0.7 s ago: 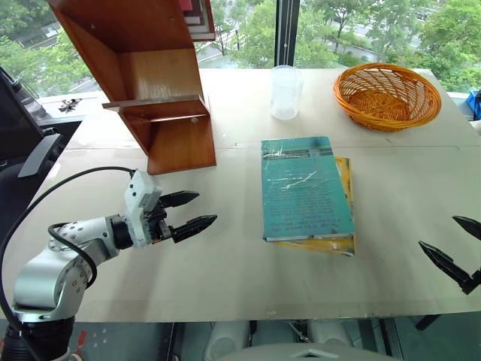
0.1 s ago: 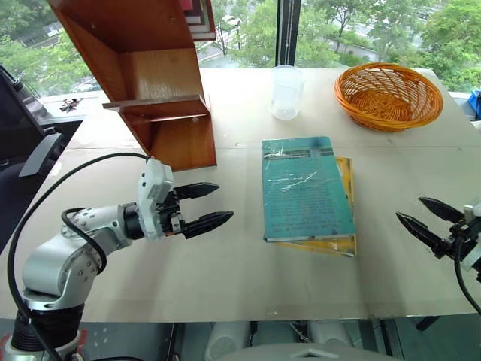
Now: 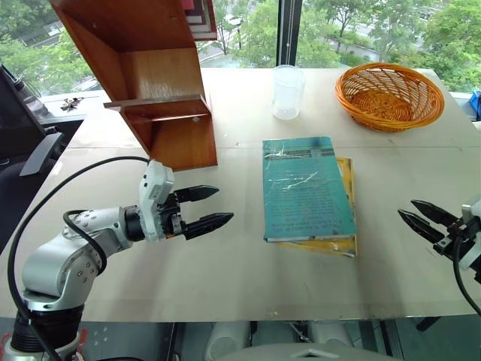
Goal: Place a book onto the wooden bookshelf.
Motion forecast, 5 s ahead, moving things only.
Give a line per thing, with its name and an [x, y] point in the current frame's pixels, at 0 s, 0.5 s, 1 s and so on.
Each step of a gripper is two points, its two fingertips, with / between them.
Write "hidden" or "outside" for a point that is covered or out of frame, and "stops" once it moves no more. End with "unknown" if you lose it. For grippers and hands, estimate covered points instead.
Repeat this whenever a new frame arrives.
teal book: [307, 188] [307, 188] [307, 188] [305, 175] [297, 113] [289, 50] [210, 50] [161, 77] [156, 85] [163, 87] [166, 86]
left gripper: [219, 190]/[234, 214] [241, 184]/[248, 206] [262, 179]/[263, 198] [280, 166]/[274, 182] [272, 114]/[263, 124] [265, 62]/[251, 66] [215, 50]/[209, 65] [183, 67]/[184, 88] [162, 74]/[169, 100] [185, 111]/[200, 137] [244, 170]/[260, 185]
right gripper: [410, 201]/[398, 210] [406, 205]/[387, 226] [401, 209]/[376, 243] [399, 210]/[369, 249] [404, 197]/[373, 235] [408, 184]/[377, 220] [403, 158]/[373, 196] [403, 134]/[377, 178] [408, 119]/[387, 165] [414, 117]/[394, 161] [423, 134]/[398, 174]

